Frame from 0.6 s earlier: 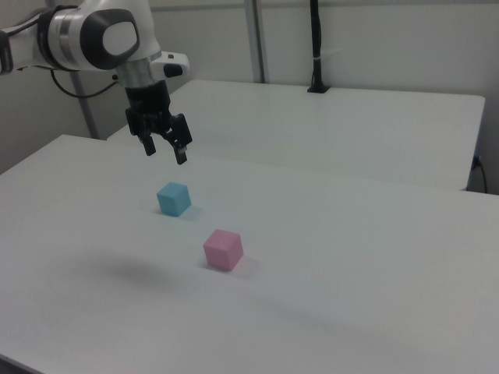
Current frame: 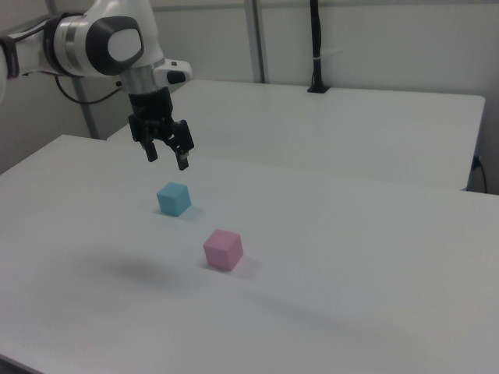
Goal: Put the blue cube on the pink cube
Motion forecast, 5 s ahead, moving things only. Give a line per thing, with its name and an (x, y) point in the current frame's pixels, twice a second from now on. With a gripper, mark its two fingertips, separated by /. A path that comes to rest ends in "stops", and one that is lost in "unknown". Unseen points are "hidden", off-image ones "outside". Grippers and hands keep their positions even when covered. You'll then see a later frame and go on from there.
blue cube: (174, 199) (174, 199) (174, 199) (174, 199) (174, 198) (175, 198) (174, 197) (187, 196) (201, 196) (209, 204) (214, 216)
gripper: (182, 168)/(154, 160) (183, 176)/(155, 168) (185, 180)/(158, 173) (170, 191)/(145, 185) (178, 192)/(153, 186) (178, 193)/(154, 187) (177, 200)/(161, 196) (180, 158)/(163, 154) (210, 179)/(189, 177) (218, 217)/(197, 214) (228, 229)/(208, 226)

